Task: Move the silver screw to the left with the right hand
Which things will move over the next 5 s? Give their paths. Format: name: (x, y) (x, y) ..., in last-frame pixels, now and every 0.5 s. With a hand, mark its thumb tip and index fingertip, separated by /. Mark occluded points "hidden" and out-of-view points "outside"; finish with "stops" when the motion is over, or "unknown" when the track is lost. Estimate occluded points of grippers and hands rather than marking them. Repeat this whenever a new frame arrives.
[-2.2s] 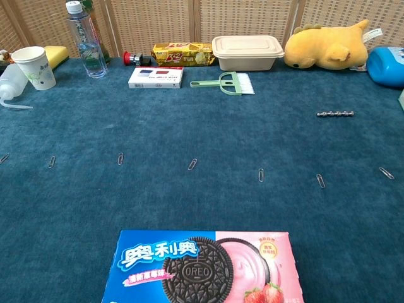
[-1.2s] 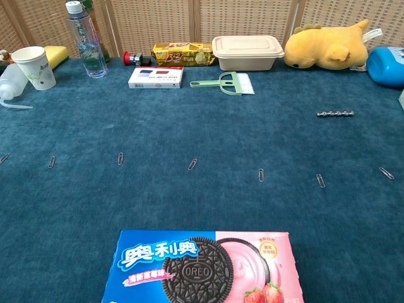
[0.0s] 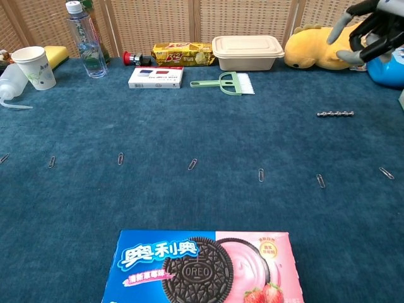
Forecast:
robot hand: (338, 54)/(330, 42) (325, 90)/(318, 80) (321, 108)/(315, 97) (314, 110)/(314, 104) (312, 111)/(311, 104) (314, 107)/(314, 103) (316, 109)/(315, 106) (318, 113)/(316, 109) (320, 115)/(318, 111) (320, 115)/(319, 112) (324, 115)/(322, 111)

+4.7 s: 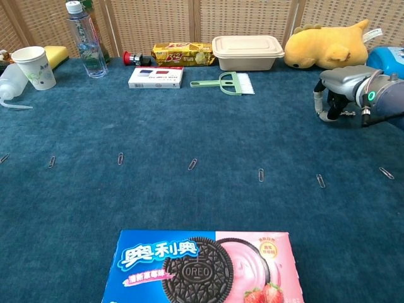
silver beaded screw-like rod: (336, 114) (336, 114) (336, 114) (337, 115) (336, 114) (325, 110) (313, 118) (297, 131) (306, 150) (310, 161) (304, 143)
silver paper clip: (321, 181) (321, 181) (321, 181) (321, 181) (321, 181) (321, 181) (321, 181) (321, 181) (321, 181) (323, 180) (319, 161)
robot hand: (321, 115)/(319, 112) (326, 114)/(324, 110) (326, 114)/(324, 110) (327, 116)/(327, 112) (325, 116)/(325, 111) (315, 110)/(316, 105) (303, 116)/(303, 111) (288, 128)/(287, 122) (296, 147)/(295, 141) (300, 158)/(298, 153) (294, 140)/(293, 135)

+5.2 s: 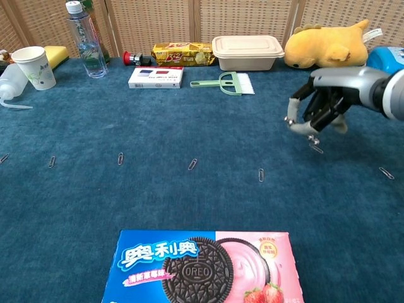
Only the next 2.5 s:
silver beaded screw-like rod: (302, 130) (311, 88) (296, 91) (283, 99) (271, 110) (268, 112)
silver paper clip: (316, 148) (322, 109) (307, 109) (297, 111) (288, 113) (286, 114)
robot hand: (292, 127)/(291, 121) (302, 83)/(304, 76) (287, 86)/(288, 80) (299, 80)/(299, 58) (329, 67)/(328, 17) outside

